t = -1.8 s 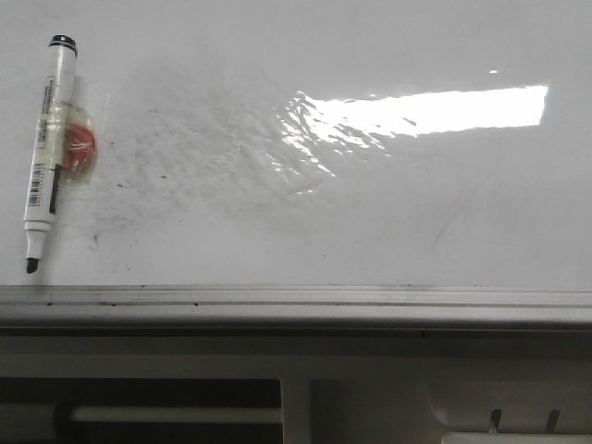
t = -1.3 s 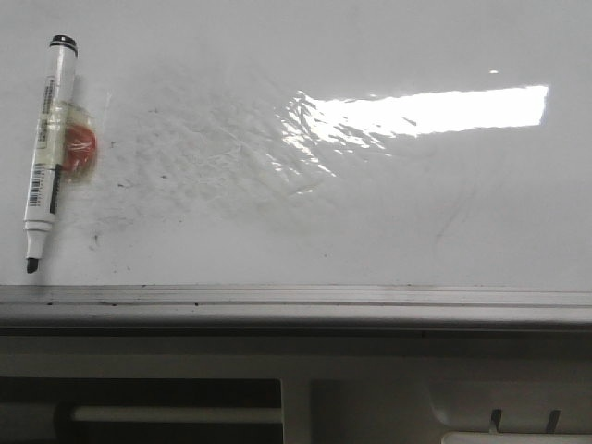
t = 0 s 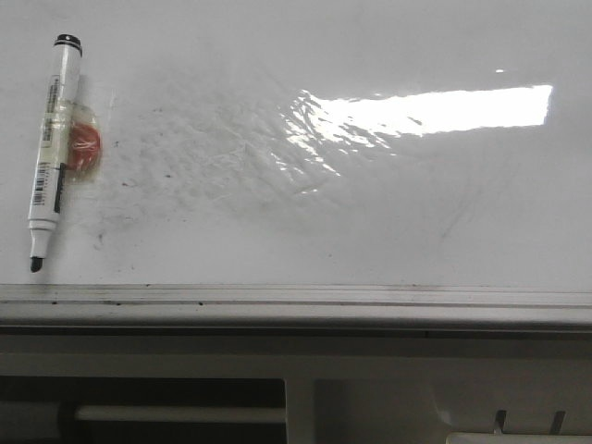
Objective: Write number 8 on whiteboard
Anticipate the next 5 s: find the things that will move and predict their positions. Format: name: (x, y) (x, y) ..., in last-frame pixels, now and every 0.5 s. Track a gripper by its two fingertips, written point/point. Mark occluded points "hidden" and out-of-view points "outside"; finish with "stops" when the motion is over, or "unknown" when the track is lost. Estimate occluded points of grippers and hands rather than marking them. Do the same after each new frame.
white marker with taped red magnet: (54, 149) (58, 149) (63, 148) (78, 142) (110, 127) (142, 112) (154, 104) (162, 97) (248, 28) (427, 0) hidden
left gripper: outside outside outside (88, 209)/(36, 103) (101, 218)/(69, 130) (113, 228)/(102, 157) (120, 221)/(114, 162) (125, 211)/(120, 162) (92, 111)/(106, 42) outside outside
right gripper: outside outside outside outside outside (178, 111)/(166, 83) (149, 121)/(148, 102) (113, 134)/(125, 125) (214, 52)/(221, 48) (424, 0)/(416, 0) outside

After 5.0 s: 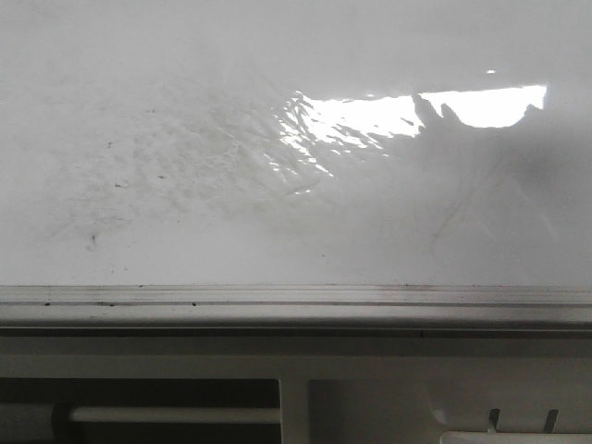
white marker with taped red magnet: hidden hidden hidden (491, 44) (531, 74) (496, 0) (498, 0) (443, 30) (371, 36) (332, 35) (299, 37)
left gripper: outside outside outside outside outside outside outside (37, 130)/(41, 104) (198, 169)/(199, 113) (250, 195)/(253, 135) (260, 214)/(266, 160)
right gripper: outside outside outside (467, 67)/(479, 63) (505, 97)/(518, 92) (475, 7)/(487, 6) (476, 0)/(488, 0) (381, 85)/(396, 76) (335, 76)/(350, 69) (283, 71)/(309, 67) (234, 68)/(272, 68)

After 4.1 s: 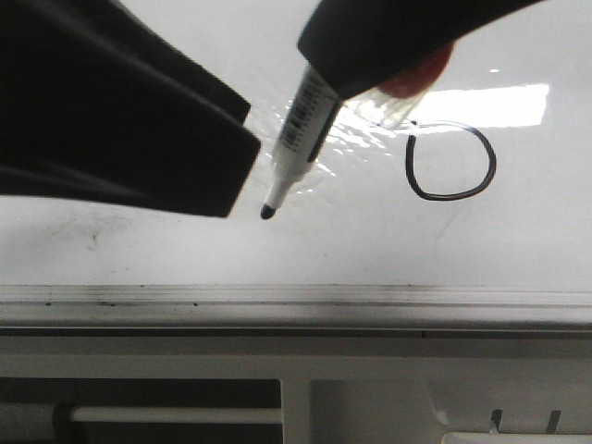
white marker with taped red magnet: (359, 33) (326, 35) (293, 37) (265, 41) (260, 51) (203, 36) (189, 33) (227, 50) (247, 69) (249, 82) (244, 85)
left gripper: (242, 180)/(242, 116) (252, 199)/(256, 140) (262, 218)/(269, 165) (269, 239)/(279, 190) (264, 219)/(264, 185) (217, 145)/(202, 137) (210, 115)/(189, 117) (249, 125)/(227, 126) (275, 130)/(251, 130) (237, 98)/(252, 93) (117, 20)/(236, 0)
right gripper: (322, 74)/(338, 67) (273, 71)/(301, 68) (224, 67)/(265, 69) (185, 65)/(236, 69) outside outside outside outside outside outside outside

